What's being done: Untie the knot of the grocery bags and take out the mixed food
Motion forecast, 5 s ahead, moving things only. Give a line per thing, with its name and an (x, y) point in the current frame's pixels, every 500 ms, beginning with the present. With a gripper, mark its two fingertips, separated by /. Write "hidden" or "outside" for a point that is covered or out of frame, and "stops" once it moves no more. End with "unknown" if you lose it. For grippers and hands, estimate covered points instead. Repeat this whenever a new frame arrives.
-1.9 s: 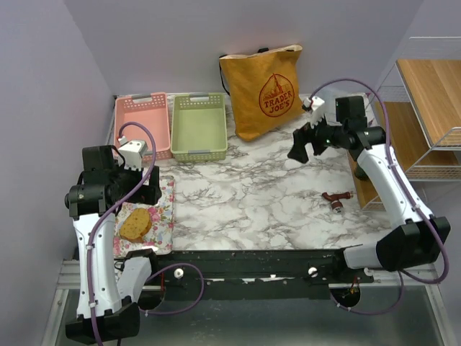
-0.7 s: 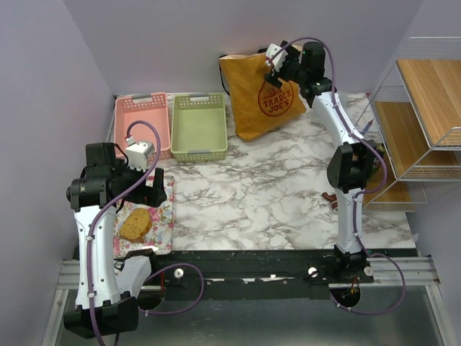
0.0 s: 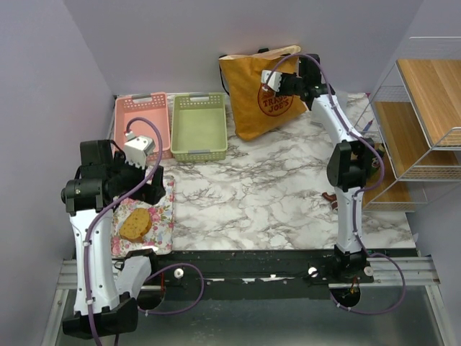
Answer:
yellow Trader Joe's tote bag: (263, 92) (263, 92) (264, 92) (267, 93) (269, 113) (270, 150) (267, 161) (261, 165) (260, 168) (262, 168) (269, 171)
pink plastic grocery bag: hidden hidden hidden hidden (265, 110) (267, 145) (266, 155) (264, 157) (264, 157) (266, 157) (268, 164)
robot's left gripper: (140, 181)/(166, 192) (196, 53)/(215, 76) (231, 42)/(245, 65) (243, 63)/(251, 78) (273, 111)/(273, 112) (271, 180)/(271, 181) (285, 187)/(284, 188) (279, 176)/(277, 196) (237, 164)/(238, 195) (230, 140)/(234, 174) (264, 189)/(264, 190)
robot's right gripper: (273, 84)/(273, 83) (283, 117)/(283, 116) (294, 127)/(294, 126) (297, 133)/(298, 131) (301, 95)/(322, 83) (289, 92)/(312, 82) (282, 147)/(302, 142) (293, 145)/(293, 145) (287, 134)/(288, 134) (289, 136)/(289, 135) (288, 128)/(289, 127)

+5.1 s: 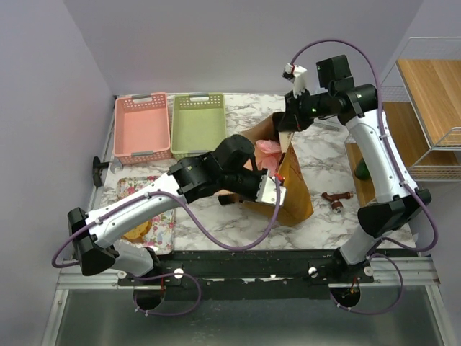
yellow Trader Joe's tote bag: (274, 173) (264, 183) (264, 185) (264, 183) (266, 182) (269, 169) (273, 137) (275, 118) (275, 118) (275, 118) (274, 110)
pink plastic grocery bag: (269, 172) (265, 184) (265, 186) (261, 184) (247, 171) (229, 166) (212, 184) (220, 215) (243, 221) stops
robot's left gripper: (275, 197)/(274, 198) (250, 167)/(252, 200) (269, 157)/(274, 186) (273, 159)/(273, 160) (258, 144)/(258, 145) (199, 67)/(200, 68) (157, 106)/(158, 107) (206, 187)/(206, 188) (231, 120)/(242, 146) (259, 122)/(272, 139) (252, 79)/(253, 79)
robot's right gripper: (281, 126)/(281, 126) (282, 143)/(282, 142) (281, 143)/(282, 142) (283, 143)/(283, 142) (291, 135)/(291, 135) (293, 132)/(294, 132) (295, 89)/(296, 89) (295, 67)/(296, 68) (291, 71)/(292, 71) (290, 71)/(291, 71) (303, 72)/(304, 72)

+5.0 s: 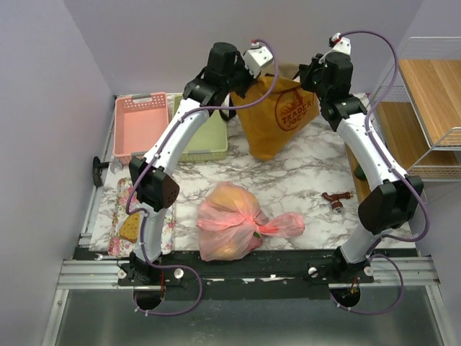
yellow Trader Joe's tote bag: (274, 110) (261, 104) (265, 108) (267, 109) (269, 104) (272, 96) (276, 85) stops
pink plastic grocery bag: (243, 221) (243, 221) (243, 221) (243, 221) (243, 221) (243, 221) (243, 221) (243, 221) (243, 221) (243, 221) (247, 207)
robot's left gripper: (253, 80)/(253, 80) (252, 67)/(253, 68) (252, 91)/(252, 91) (250, 94)/(251, 95) (250, 93)/(250, 94) (251, 54)/(252, 54) (232, 59)/(244, 83) (211, 115)/(221, 147) (211, 210)/(214, 236) (208, 212)/(210, 237) (210, 187)/(210, 188)
robot's right gripper: (303, 72)/(304, 72) (285, 86)/(299, 90) (286, 40)/(313, 36) (298, 86)/(324, 80) (314, 94)/(315, 94) (318, 64)/(319, 64) (301, 70)/(322, 72) (302, 79)/(323, 65) (262, 198)/(269, 184) (244, 207)/(250, 194) (259, 199)/(259, 199)

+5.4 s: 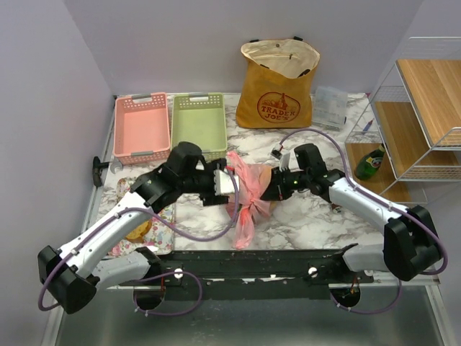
pink plastic grocery bag: (251, 196) (250, 196) (249, 196) (249, 197) (249, 197) (244, 194) (244, 189) (243, 187) (242, 181) (238, 183) (236, 182)
robot's left gripper: (227, 173)/(228, 194) (245, 193)/(243, 202) (217, 195)/(217, 195) (211, 192)/(211, 210) (244, 201)/(241, 217) (212, 194)/(212, 195) (193, 194)/(198, 215) (227, 180)/(232, 202) (197, 182)/(200, 186) (182, 161)/(195, 186) (227, 166)/(230, 199)
robot's right gripper: (262, 198)/(262, 198) (265, 198)/(266, 198) (289, 186)/(289, 185) (284, 184)/(294, 173) (268, 201)/(275, 189) (284, 188)/(284, 187) (277, 178)/(289, 165) (264, 169)/(273, 159) (283, 155)/(283, 154) (278, 162)/(278, 162) (272, 158)/(272, 158)

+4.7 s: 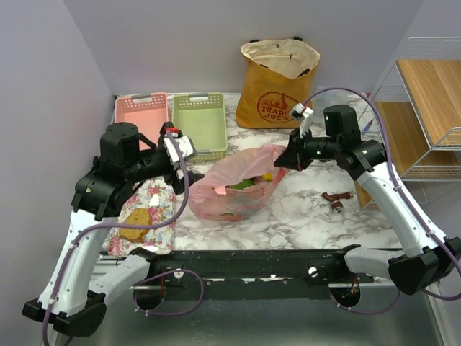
pink plastic grocery bag: (237, 184) (235, 177) (235, 175) (238, 192) (237, 195) (236, 187) (241, 195) (235, 196) (237, 199) (238, 203) (236, 203)
green and white leek: (241, 185) (240, 184) hidden (237, 198) (239, 200) (234, 188) (235, 195) (235, 200) (233, 203) (231, 207) (229, 207)
yellow banana: (265, 176) (259, 169) (251, 160) hidden (265, 186) (262, 181) (263, 188) (263, 189) (262, 193) (262, 199) (261, 200)
yellow lemon: hidden hidden (214, 190) (218, 201) (218, 204) (214, 197) (213, 197) (211, 195) (209, 197) (209, 202) (209, 202)
dark round fruit: hidden (249, 174) hidden (251, 187) hidden (249, 180) (249, 184) hidden hidden hidden (249, 197)
robot's left gripper: (191, 144)/(205, 175) (223, 184)/(225, 202) (180, 224)/(180, 225) (184, 197)/(187, 232) (210, 176)/(224, 200) (183, 171)/(184, 171) (193, 170)/(208, 187) (162, 204)/(179, 224) (171, 160)/(171, 160) (185, 203)/(185, 204) (181, 187)/(184, 192)
robot's right gripper: (275, 162)/(275, 162) (272, 153)/(272, 152) (279, 137)/(279, 137) (279, 170)/(280, 170) (280, 167)/(281, 167) (290, 164)/(293, 163) (265, 175)/(278, 157) (287, 187)/(288, 187) (299, 134)/(300, 134) (280, 196)/(282, 193) (256, 190)/(262, 166)

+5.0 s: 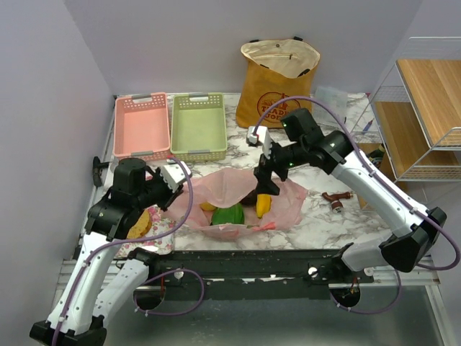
pink plastic grocery bag: (236, 203) (236, 204) (233, 202) (245, 196) (235, 209) (231, 208) (228, 208) stops
green and white leek: (229, 207) (229, 206) (230, 203) (231, 206) (230, 212) (230, 211) (230, 211) (230, 210) (221, 214) (213, 209) (204, 174)
yellow lemon: (209, 202) (209, 202) (209, 200) hidden (215, 197) stops
brown potato: hidden hidden (220, 185) (223, 192) (227, 192) hidden hidden hidden hidden hidden hidden
robot's left gripper: (181, 186)/(184, 190) (175, 185)/(176, 185) (205, 174)/(209, 206) (212, 246)/(209, 251) (204, 227)/(197, 254) (231, 215)/(231, 226) (230, 206)/(233, 225) (227, 209)/(227, 210) (232, 204)/(232, 205) (199, 214)/(199, 215) (183, 145)/(184, 146)
robot's right gripper: (255, 191)/(260, 166) (246, 189)/(247, 183) (245, 164)/(245, 164) (262, 158)/(263, 158) (259, 188)/(259, 188) (252, 188)/(252, 188) (252, 188)/(253, 188) (253, 187)/(254, 187) (254, 185)/(255, 185) (256, 186)/(256, 185) (259, 190)/(259, 189)

